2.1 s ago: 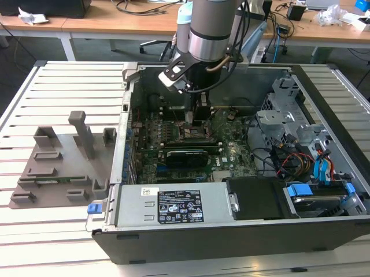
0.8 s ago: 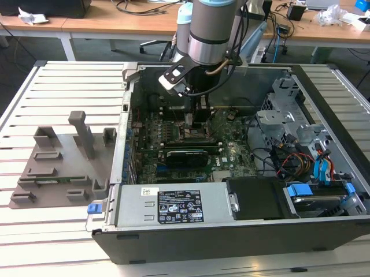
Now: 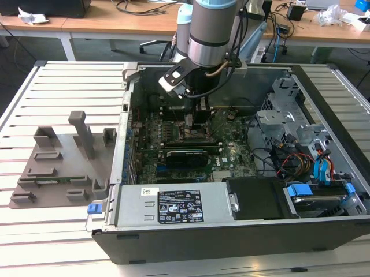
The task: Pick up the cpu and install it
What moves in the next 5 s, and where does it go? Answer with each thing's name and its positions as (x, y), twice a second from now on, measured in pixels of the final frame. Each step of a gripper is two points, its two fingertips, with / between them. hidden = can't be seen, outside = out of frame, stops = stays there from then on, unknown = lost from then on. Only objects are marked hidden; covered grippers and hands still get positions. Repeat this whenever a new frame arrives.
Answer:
square silver CPU: (194, 121) (194, 122) (194, 122) (194, 123) (194, 124) (194, 126) (194, 127) stops
gripper: (195, 129)/(194, 117) (195, 129)/(193, 117) (195, 130)/(193, 118) (195, 131)/(193, 118) (195, 132)/(193, 119) (195, 134)/(193, 121) (194, 136)/(193, 123) stops

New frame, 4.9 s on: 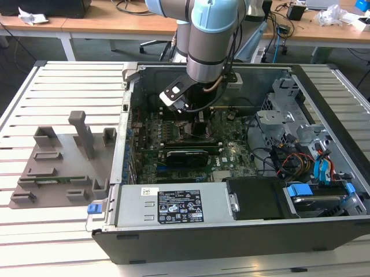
gripper: (194, 138)/(192, 126) (194, 139)/(192, 125) (194, 138)/(192, 124) (194, 135)/(192, 121) (194, 131)/(193, 126) (193, 130)/(193, 130) (193, 132)/(193, 131) (197, 132)/(197, 131) (198, 126)/(198, 126) (199, 120)/(199, 120) (200, 115)/(200, 115)

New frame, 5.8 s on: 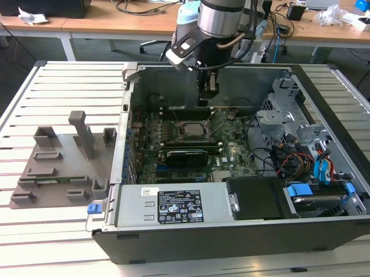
gripper: (201, 106)/(201, 105) (202, 100)/(202, 100) (202, 98)/(202, 98) (202, 98)/(202, 98) (203, 98)/(203, 97) (207, 98)/(207, 97) (212, 98)/(212, 97) (220, 98)/(220, 97) (227, 98)/(227, 97) (241, 98)/(241, 98) (243, 100)/(243, 100)

